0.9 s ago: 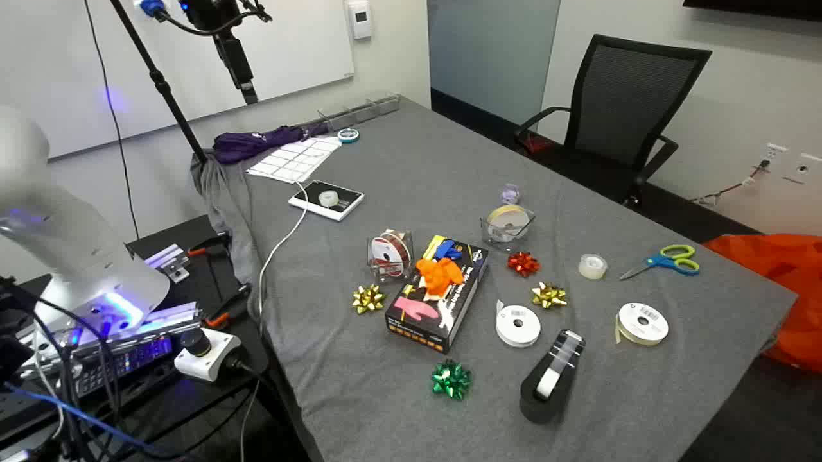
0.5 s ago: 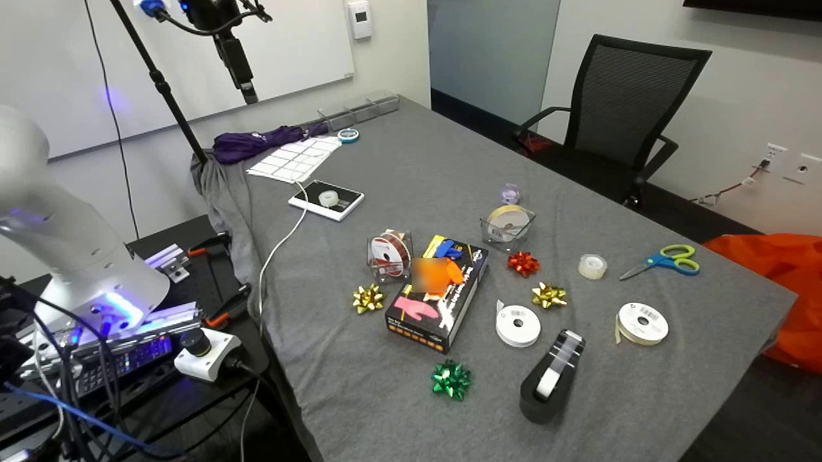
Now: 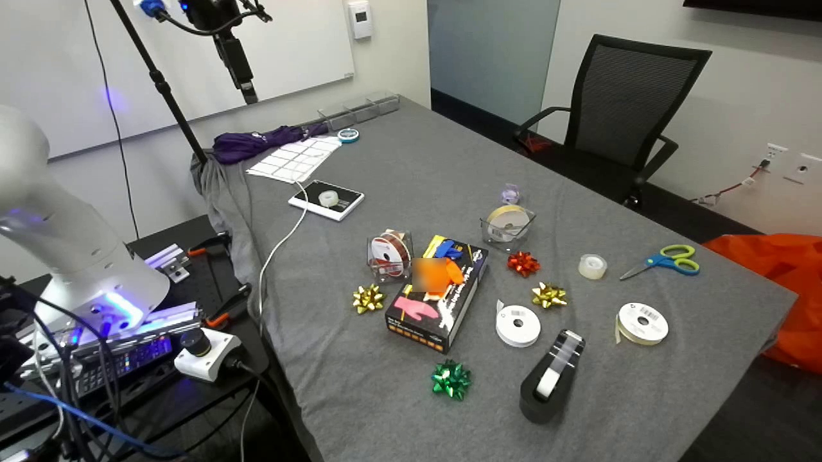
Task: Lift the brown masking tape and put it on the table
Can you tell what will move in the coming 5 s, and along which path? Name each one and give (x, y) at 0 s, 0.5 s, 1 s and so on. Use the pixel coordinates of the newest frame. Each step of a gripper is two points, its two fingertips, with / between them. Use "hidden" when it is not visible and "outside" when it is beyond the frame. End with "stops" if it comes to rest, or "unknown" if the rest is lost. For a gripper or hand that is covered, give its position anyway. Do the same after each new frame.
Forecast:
gripper: (254, 100)/(243, 87) (254, 100)/(243, 87) (254, 100)/(243, 87) (254, 100)/(243, 87) (254, 100)/(243, 87) (258, 98)/(250, 83) (291, 111)/(295, 89) (331, 145)/(344, 119) (353, 177)/(370, 151) (365, 192)/(385, 167) (365, 197)/(386, 172)

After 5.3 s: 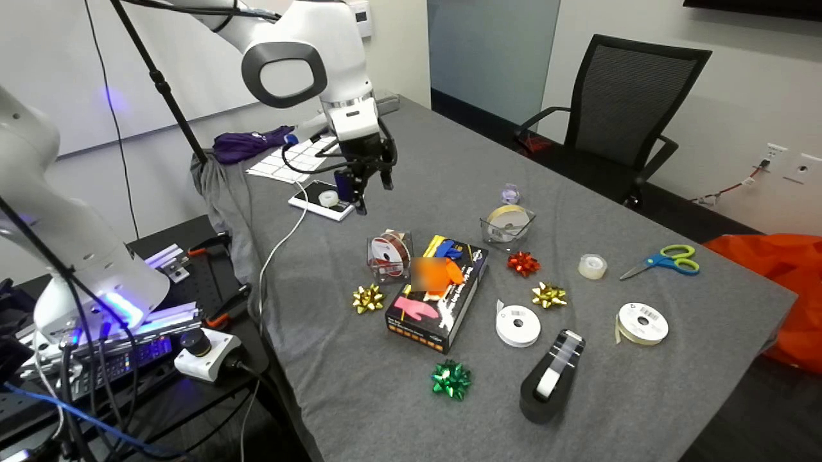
brown tape roll with white sides: (389, 253) (389, 253) (389, 253) (389, 253) (389, 253) (390, 253) (392, 247) (386, 204) (380, 155) (413, 160) (450, 175)
gripper: (365, 212)/(388, 189) (371, 231)/(397, 209) (380, 244)/(407, 223) (383, 256)/(409, 235) (388, 260)/(405, 247) (393, 260)/(402, 253) (395, 255)/(403, 248) (386, 224)/(394, 218) (383, 160)/(392, 154) (414, 165)/(422, 159) (448, 183)/(455, 175)

